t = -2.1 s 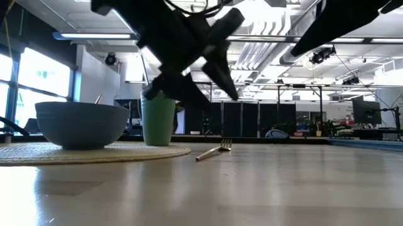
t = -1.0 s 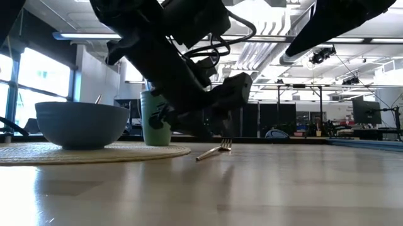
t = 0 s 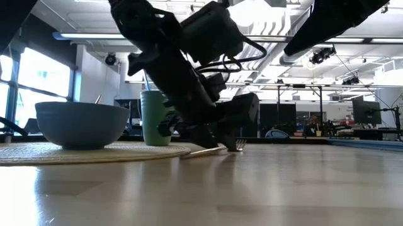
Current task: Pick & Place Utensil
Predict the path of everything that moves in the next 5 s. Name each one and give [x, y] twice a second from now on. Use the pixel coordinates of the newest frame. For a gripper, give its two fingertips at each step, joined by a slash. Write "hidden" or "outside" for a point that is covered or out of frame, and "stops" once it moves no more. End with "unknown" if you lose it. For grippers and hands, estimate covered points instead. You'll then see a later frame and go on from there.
copper metal fork: [215, 149] [213, 149] [211, 149] [199, 121] [147, 85] [69, 49] [67, 60] [66, 94] [63, 99] stops
robot's left gripper: [214, 152]/[229, 152] [213, 151]/[224, 152] [219, 153]/[220, 153] [232, 136]/[232, 136] [169, 70]/[170, 70] [98, 67]/[99, 67] [93, 77]/[94, 77] [92, 114]/[93, 114] [87, 116]/[92, 117] [91, 92]/[98, 92] [116, 24]/[119, 22]
robot's right gripper: [285, 53]/[286, 54] [286, 53]/[286, 54] [285, 53]/[286, 54] [295, 52]/[293, 54] [310, 54]/[307, 56] [306, 67]/[303, 70] [307, 68]/[302, 74] [304, 64]/[299, 70] [305, 64]/[299, 70] [304, 65]/[298, 70] [261, 73]/[259, 77]

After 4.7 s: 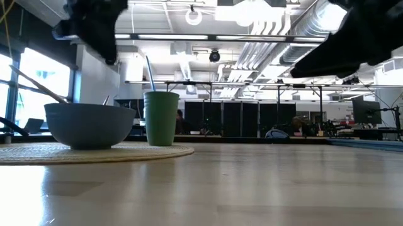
robot's left gripper: [108, 63]/[113, 61] [111, 19]/[111, 18] [116, 19]/[116, 19] [116, 35]/[116, 35] [132, 32]/[132, 32] [126, 25]/[126, 25] [120, 33]/[120, 33] [119, 32]/[119, 32] [119, 34]/[119, 34] [118, 35]/[118, 35] [108, 39]/[108, 39]
robot's right gripper: [296, 69]/[292, 74] [251, 62]/[247, 66] [248, 17]/[244, 24] [236, 30]/[235, 34] [233, 39]/[233, 41] [242, 29]/[242, 29] [269, 10]/[269, 10] [273, 24]/[272, 24] [298, 21]/[298, 21] [308, 48]/[308, 48] [317, 51]/[317, 51]

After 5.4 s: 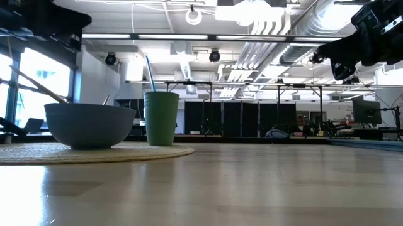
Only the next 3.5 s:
robot's left gripper: [92, 23]/[92, 23] [95, 50]/[95, 50] [94, 55]/[94, 55] stops

